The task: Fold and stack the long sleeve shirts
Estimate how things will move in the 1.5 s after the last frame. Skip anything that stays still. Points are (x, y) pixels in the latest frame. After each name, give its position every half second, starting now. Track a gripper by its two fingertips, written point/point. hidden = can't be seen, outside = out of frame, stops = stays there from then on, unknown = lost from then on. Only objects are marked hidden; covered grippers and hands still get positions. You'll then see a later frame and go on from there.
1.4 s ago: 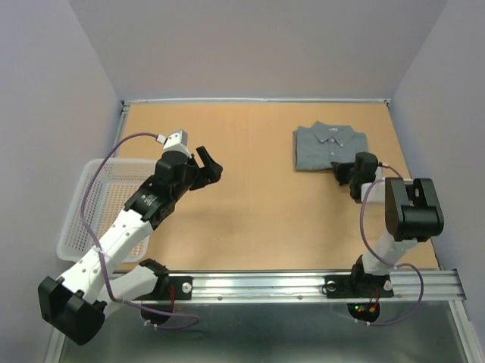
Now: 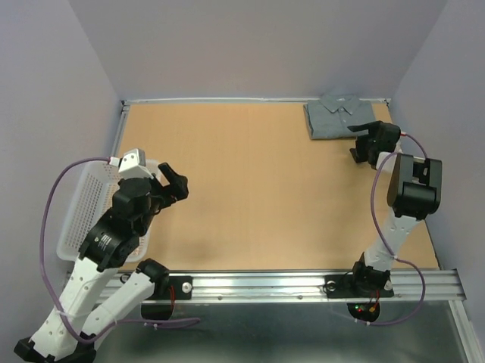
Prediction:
robot's left gripper: (160, 186)/(186, 178) (115, 185)/(142, 176) (79, 209)/(108, 198) (71, 225)/(95, 212)
robot's right gripper: (350, 128)/(352, 148) (387, 117)/(404, 138) (413, 175)/(443, 191) (394, 207)/(424, 220)

